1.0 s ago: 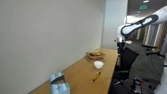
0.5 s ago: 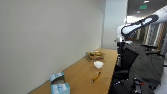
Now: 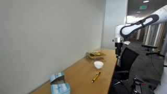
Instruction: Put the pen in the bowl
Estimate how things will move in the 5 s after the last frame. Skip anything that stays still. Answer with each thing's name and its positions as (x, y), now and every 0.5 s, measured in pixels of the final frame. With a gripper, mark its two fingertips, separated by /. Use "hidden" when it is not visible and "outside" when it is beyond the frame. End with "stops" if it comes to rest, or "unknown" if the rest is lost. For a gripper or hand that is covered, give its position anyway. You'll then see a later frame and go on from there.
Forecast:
yellow pen: (96, 77) (96, 77) (96, 77) (96, 77) (96, 77) (96, 77) (96, 77) (94, 77) (94, 75) (94, 70) (95, 63)
gripper: (119, 56)/(117, 58) (110, 60)/(111, 64) (103, 65)/(107, 70) (96, 69)/(102, 74) (91, 74)/(98, 77) (90, 77)/(98, 79) (91, 77)/(96, 79) (92, 78)/(94, 79) (93, 77)/(95, 78) (92, 71)/(94, 71) (93, 63)/(94, 64)

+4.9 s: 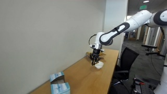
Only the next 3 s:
gripper: (92, 64)/(94, 65) (94, 61)/(95, 61) (95, 60)/(96, 61) (94, 62)/(95, 62) (93, 63)/(95, 64) (93, 60)/(98, 62) (99, 56)/(104, 59)

